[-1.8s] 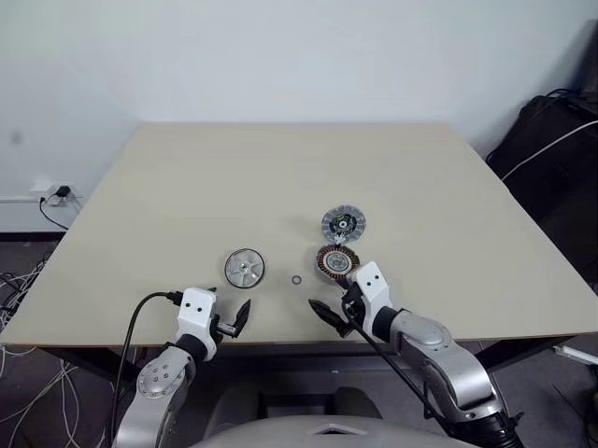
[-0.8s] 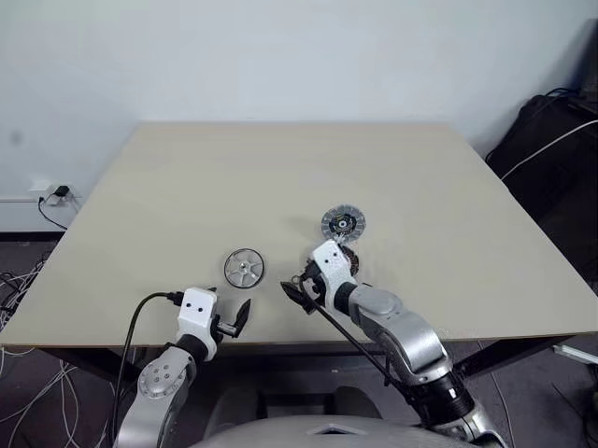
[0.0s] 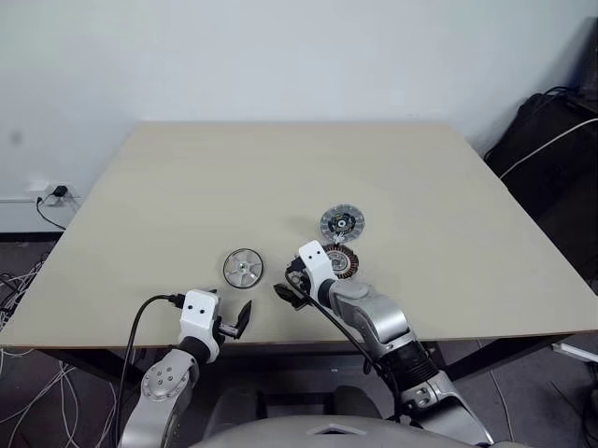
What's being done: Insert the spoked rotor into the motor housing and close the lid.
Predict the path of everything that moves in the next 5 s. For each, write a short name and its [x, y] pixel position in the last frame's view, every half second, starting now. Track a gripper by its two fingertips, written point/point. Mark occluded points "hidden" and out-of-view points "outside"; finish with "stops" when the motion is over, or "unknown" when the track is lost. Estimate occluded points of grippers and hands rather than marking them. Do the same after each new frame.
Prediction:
right gripper: [274, 286]/[300, 265] [292, 281]/[299, 275] [294, 282]/[300, 277] [315, 259]/[321, 254] [328, 250]/[334, 246] [328, 259]/[335, 255] stops

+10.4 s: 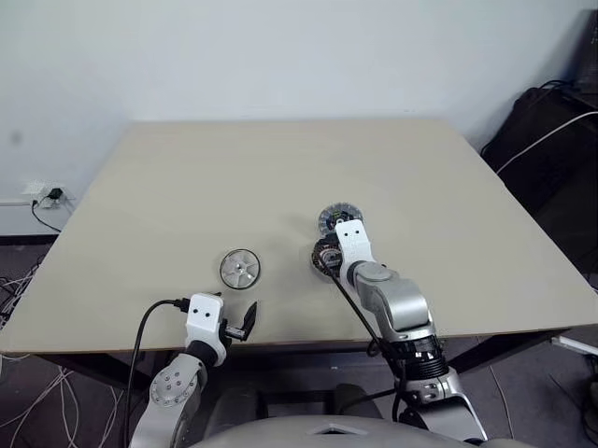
spoked rotor: [243, 269] [243, 269] [243, 269] [243, 269] [243, 269] [246, 267] [250, 264] [248, 264] [250, 265] [255, 264] [259, 258]
left gripper: [221, 292]/[257, 301] [221, 292]/[257, 301] [221, 293]/[257, 301] [205, 285]/[241, 290] [201, 273]/[235, 273] [224, 267]/[253, 263] [238, 267]/[257, 262] [238, 260]/[240, 254] [245, 259]/[246, 252] [252, 262]/[255, 256] [254, 264]/[257, 259]
right gripper: [330, 260]/[336, 257] [327, 260]/[334, 257] [324, 260]/[330, 256] [322, 256]/[326, 253] [319, 255]/[322, 251] [316, 258]/[319, 253] [316, 257]/[319, 253] [316, 257]/[319, 252] [316, 257]/[319, 252] [315, 257]/[318, 252] [320, 259]/[323, 255]

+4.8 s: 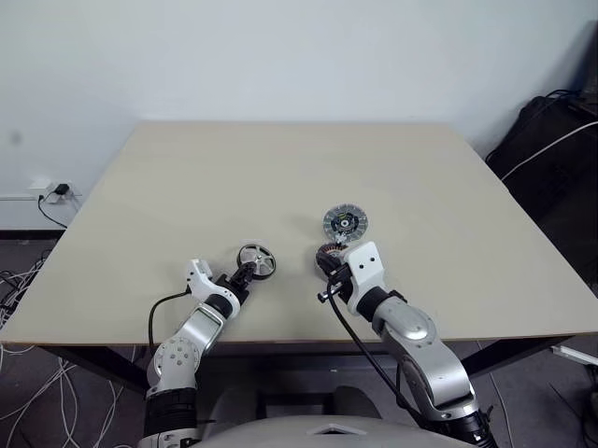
spoked rotor: [256, 262] [263, 252] [299, 241] [329, 242] [343, 244] [339, 252] [339, 257] stops
left gripper: [251, 267]/[254, 262] [258, 259]/[261, 253] [291, 250]/[295, 243] [321, 250]/[326, 243] [335, 251]/[339, 244] [332, 258]/[337, 251] [333, 260]/[338, 253] [332, 251]/[338, 242] [317, 262]/[321, 255] [302, 273]/[305, 268] [290, 281]/[291, 277]
right gripper: [316, 257]/[319, 252] [325, 263]/[329, 259] [363, 273]/[364, 271] [371, 286]/[374, 283] [377, 288]/[379, 286] [379, 288]/[381, 285] [379, 288]/[381, 285] [375, 284]/[378, 282] [360, 273]/[364, 271] [345, 262]/[350, 260] [334, 254]/[339, 251]

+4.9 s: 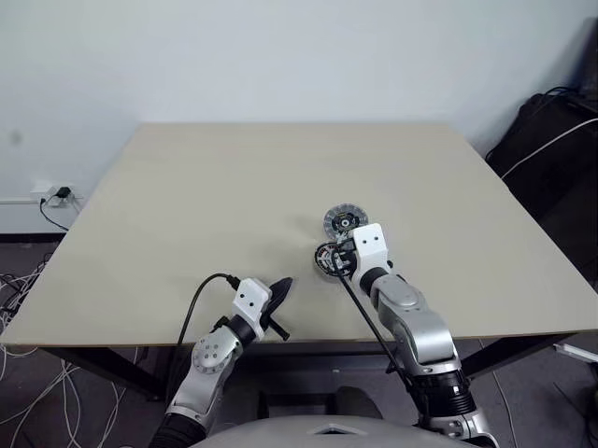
spoked rotor: [335, 259] [335, 259] [335, 259] [335, 259] [335, 259] [335, 259] [337, 262] [334, 278] [325, 277] [320, 280] [320, 281]
motor housing with copper coils: [335, 263] [335, 263] [335, 263] [335, 263] [335, 263] [335, 263] [337, 265] [334, 281] [325, 281] [320, 284] [320, 285]
round grey motor lid: [345, 223] [345, 223] [345, 223] [345, 223] [345, 223] [345, 223] [359, 228] [367, 252] [362, 254] [358, 260] [359, 265]
left gripper: [290, 281]/[292, 277] [289, 280]/[291, 276] [292, 279]/[293, 275] [292, 279]/[293, 275] [292, 277]/[294, 273] [291, 276]/[293, 273] [291, 276]/[292, 272] [289, 275]/[291, 272] [287, 277]/[289, 273] [282, 278]/[283, 274] [278, 278]/[279, 274]
right gripper: [335, 253]/[340, 250] [328, 258]/[333, 255] [327, 264]/[333, 259] [332, 268]/[339, 258] [330, 272]/[343, 253] [324, 275]/[343, 249] [324, 277]/[347, 251] [320, 291]/[343, 264] [305, 285]/[337, 265] [290, 279]/[327, 265] [317, 254]/[353, 243]

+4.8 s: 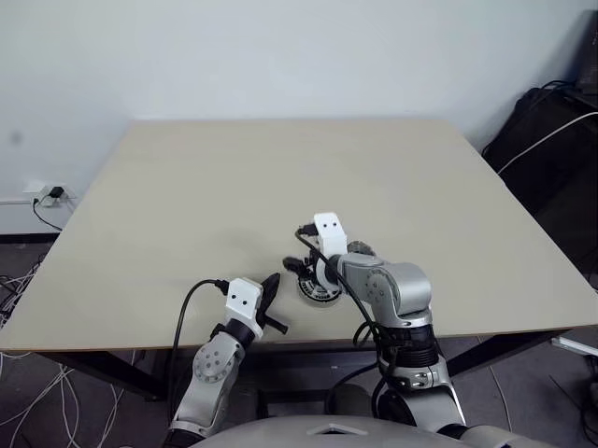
round grey motor lid: [359, 264] [360, 265] [353, 267] [334, 269] [325, 271] [321, 275] [322, 277] stops
left gripper: [278, 276]/[279, 273] [277, 280]/[278, 277] [275, 283]/[277, 280] [274, 285]/[276, 282] [272, 284]/[274, 281] stops
right gripper: [284, 261]/[319, 250] [368, 244]/[406, 232] [395, 242]/[432, 230] [337, 264]/[369, 251] [314, 271]/[345, 255] [307, 274]/[335, 260] [307, 276]/[336, 260] [308, 279]/[336, 260] [309, 282]/[334, 263] stops

